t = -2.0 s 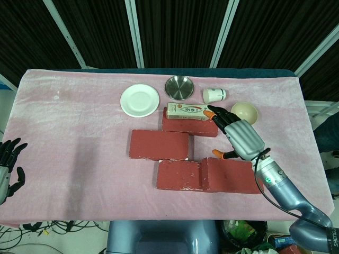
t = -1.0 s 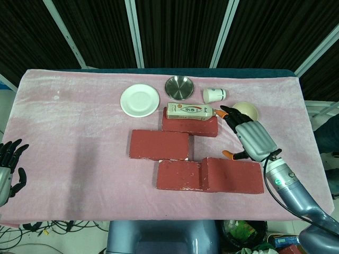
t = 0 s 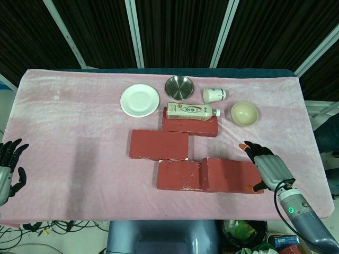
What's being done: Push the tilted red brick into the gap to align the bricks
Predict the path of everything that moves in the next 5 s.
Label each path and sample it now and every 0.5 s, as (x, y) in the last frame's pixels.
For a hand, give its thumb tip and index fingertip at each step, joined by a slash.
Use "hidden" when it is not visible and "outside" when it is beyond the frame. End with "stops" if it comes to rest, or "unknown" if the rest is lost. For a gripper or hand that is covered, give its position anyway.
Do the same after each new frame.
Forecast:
red brick: (233, 175) (233, 175) (233, 175) (233, 175) (233, 175) (233, 175) (233, 175) (232, 175) (232, 172) (239, 162) (243, 146)
right robot hand: (246, 187)/(239, 145) (244, 189)/(240, 150) (240, 194)/(238, 156) (238, 194)/(236, 157) (235, 193)/(233, 157) (234, 192)/(231, 156) (232, 192)/(230, 156) (231, 191)/(229, 155) (231, 189)/(229, 152) (237, 179)/(234, 143) (239, 163)/(237, 128)

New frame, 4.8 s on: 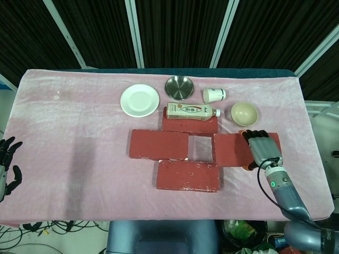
red brick: (247, 150) (238, 140) (232, 144) (227, 146) (225, 146) (222, 146) (220, 146) (219, 146) (218, 147) (217, 148) (216, 150)
right robot hand: (243, 167)/(240, 132) (233, 156)/(233, 123) (226, 159)/(226, 126) (222, 160)/(220, 128) (220, 160)/(218, 129) (217, 160)/(216, 129) (215, 160)/(214, 129) (214, 160)/(213, 129) stops

